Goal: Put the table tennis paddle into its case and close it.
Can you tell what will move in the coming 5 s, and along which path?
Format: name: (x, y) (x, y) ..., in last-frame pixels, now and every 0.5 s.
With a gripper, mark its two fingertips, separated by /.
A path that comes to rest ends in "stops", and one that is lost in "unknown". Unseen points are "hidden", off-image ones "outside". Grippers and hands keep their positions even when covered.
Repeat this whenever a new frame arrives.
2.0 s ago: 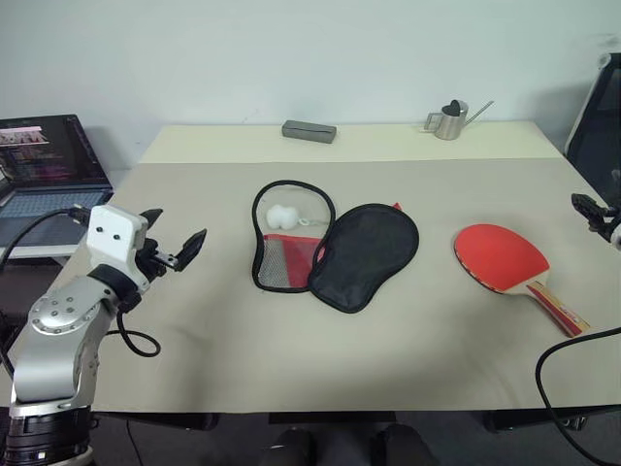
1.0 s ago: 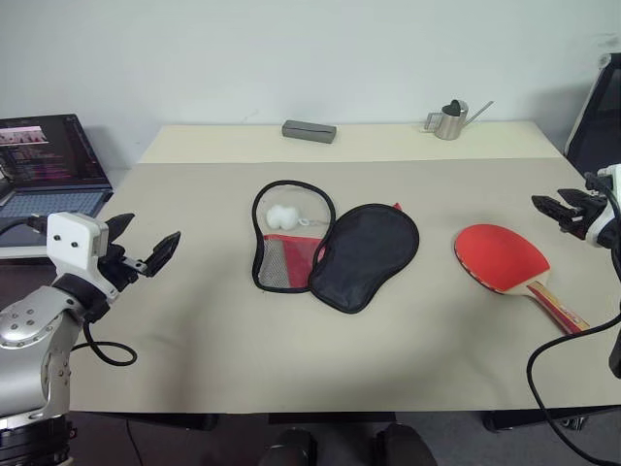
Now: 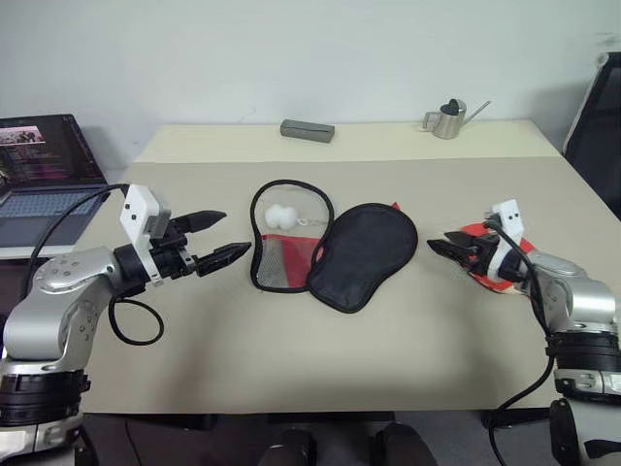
red table tennis paddle: (509, 268) (509, 267) (509, 267) (507, 266) (503, 266) (501, 265) stops
red and black paddle case: (331, 247) (330, 247) (330, 247) (329, 246) (327, 246) (325, 246) (316, 246) (317, 244) (317, 244) (316, 249) (316, 249)
left gripper: (227, 215)/(252, 244) (236, 218)/(259, 249) (240, 220)/(261, 252) (241, 220)/(262, 253) (243, 222)/(264, 255) (247, 225)/(268, 258) (259, 231)/(278, 265) (266, 232)/(283, 267) (269, 234)/(287, 269) stops
right gripper: (427, 242)/(443, 233) (404, 237)/(422, 231) (400, 241)/(415, 235) (398, 230)/(408, 226) (396, 218)/(402, 214) (391, 207)/(394, 204) (376, 204)/(380, 201) (375, 206)/(379, 203) (372, 211)/(376, 209) (370, 208)/(384, 204) (378, 191)/(400, 181)

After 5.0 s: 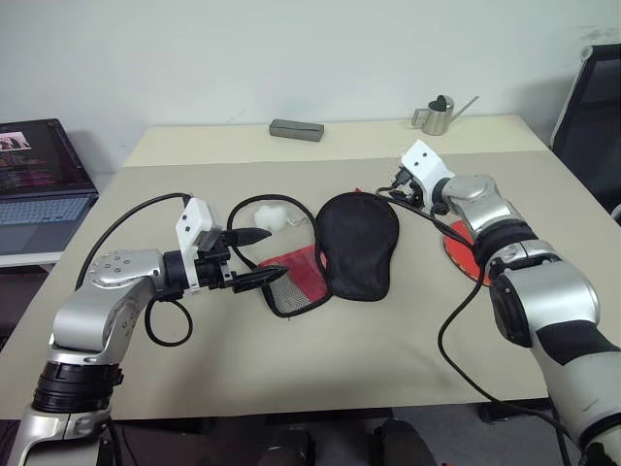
red table tennis paddle: (498, 263) (501, 263) (503, 264) stops
red and black paddle case: (316, 249) (317, 249) (319, 249) (319, 249) (328, 247) (342, 244) stops
left gripper: (272, 234)/(289, 269) (277, 237)/(291, 274) (277, 235)/(291, 273) (278, 236)/(291, 274) (277, 239)/(291, 277) (277, 243)/(290, 280) (277, 243)/(291, 280) (280, 242)/(294, 279) (293, 238)/(305, 276) (332, 208)/(346, 253) (343, 207)/(354, 253)
right gripper: (378, 191)/(400, 181) (397, 237)/(415, 224) (385, 260)/(403, 250) (381, 269)/(397, 260) (392, 261)/(400, 256) (408, 250)/(412, 247) (410, 238)/(423, 229) (424, 228)/(445, 216) (480, 251)/(511, 236) (524, 288)/(556, 276) (524, 303)/(553, 289)

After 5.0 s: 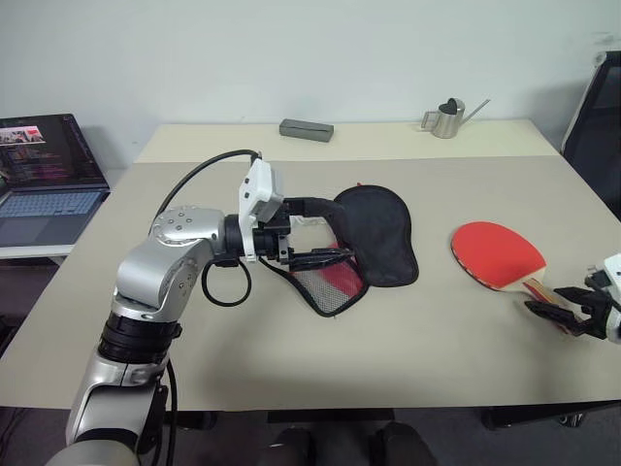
red table tennis paddle: (507, 266) (503, 264) (491, 232) (414, 204) (377, 218) (365, 221) stops
left gripper: (343, 207)/(354, 253) (332, 213)/(344, 255) (296, 206)/(312, 245) (255, 201)/(275, 236) (254, 200)/(274, 236) (255, 202)/(276, 237) (254, 203)/(275, 239) (254, 204)/(275, 240) (254, 204)/(276, 240) (251, 201)/(274, 236) (205, 209)/(234, 234)
right gripper: (524, 303)/(553, 289) (526, 298)/(543, 289) (513, 266)/(528, 260) (429, 240)/(443, 234) (388, 250)/(399, 245) (372, 252)/(382, 247) (372, 251)/(382, 245) (370, 251)/(380, 245) (365, 250)/(381, 244) (347, 231)/(379, 215) (375, 222)/(406, 205)

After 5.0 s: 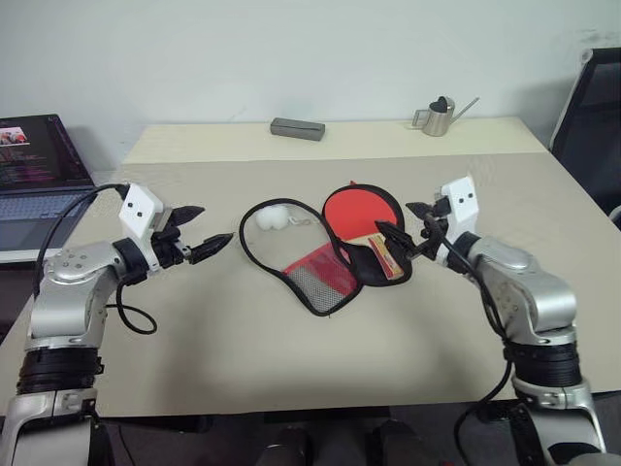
red and black paddle case: (333, 246) (334, 246) (334, 245) (337, 243) (348, 236) (368, 228) (372, 232) (371, 232) (369, 232) (365, 232) (357, 233)
left gripper: (205, 209)/(234, 234) (213, 221)/(242, 243) (234, 226)/(261, 244) (255, 225)/(281, 245) (290, 217)/(312, 240) (337, 206)/(357, 233) (354, 199)/(374, 226) (313, 196)/(330, 226) (304, 192)/(323, 222) (306, 195)/(324, 226) (304, 201)/(322, 231)
right gripper: (375, 222)/(406, 205) (372, 240)/(399, 215) (379, 243)/(404, 217) (409, 250)/(430, 218) (433, 251)/(448, 213) (451, 250)/(463, 209) (447, 245)/(463, 209) (402, 240)/(427, 222) (389, 239)/(415, 223) (382, 240)/(403, 223) (375, 241)/(390, 229)

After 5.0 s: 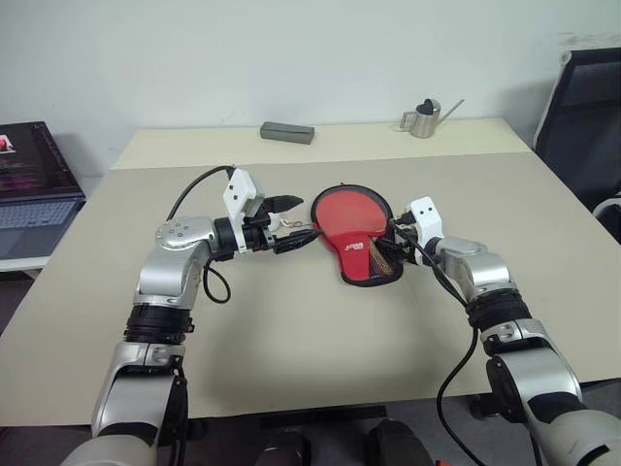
red table tennis paddle: (356, 226) (353, 226) (360, 228) (365, 236) (380, 249) (393, 267) (399, 284) (410, 294) (414, 297) (413, 297) (409, 296)
red and black paddle case: (357, 233) (354, 230) (361, 233) (366, 243) (380, 260) (393, 280) (399, 298) (410, 311) (414, 315) (413, 314) (409, 313)
white zipper charm: (265, 219) (263, 220) (269, 217) (274, 214) (291, 217) (308, 225) (315, 232) (328, 237) stops
left gripper: (304, 201)/(322, 231) (300, 210)/(316, 243) (290, 232)/(301, 266) (303, 250)/(309, 288) (314, 283)/(312, 330) (310, 295)/(302, 346) (312, 314)/(300, 368) (310, 323)/(298, 379) stops
right gripper: (375, 241)/(390, 229) (375, 242)/(379, 237) (379, 244)/(383, 240) (385, 255)/(389, 251) (397, 276)/(401, 272) (411, 297)/(415, 293) (416, 318)/(420, 315) (428, 331)/(432, 327) (433, 335)/(437, 331) (431, 334)/(443, 331) (423, 323)/(453, 318)

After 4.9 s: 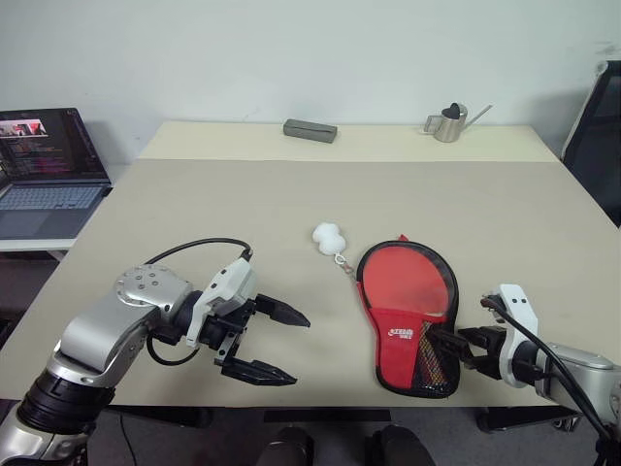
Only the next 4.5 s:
red table tennis paddle: (409, 296) (405, 293) (407, 295) (405, 294) (400, 292) (399, 292) (400, 292) (401, 292) (398, 293) (397, 296)
red and black paddle case: (409, 314) (406, 312) (407, 313) (406, 312) (401, 311) stops
white zipper charm: (329, 239) (324, 239) (325, 239) (324, 239) (320, 239) (321, 239) (324, 240) (327, 241) (325, 254) (323, 250)
left gripper: (310, 325)/(297, 381) (312, 315)/(303, 368) (290, 243)/(303, 280) (283, 225)/(303, 253) (299, 210)/(320, 233) (311, 215)/(331, 238) (317, 224)/(335, 247) (322, 236)/(335, 251) (322, 255)/(331, 264) (320, 253)/(330, 261)
right gripper: (428, 332)/(457, 330) (405, 286)/(438, 269) (370, 278)/(397, 257) (368, 287)/(395, 267) (362, 285)/(390, 267) (363, 282)/(392, 267) (368, 282)/(399, 267) (371, 283)/(403, 269) (368, 287)/(398, 270) (365, 290)/(396, 273)

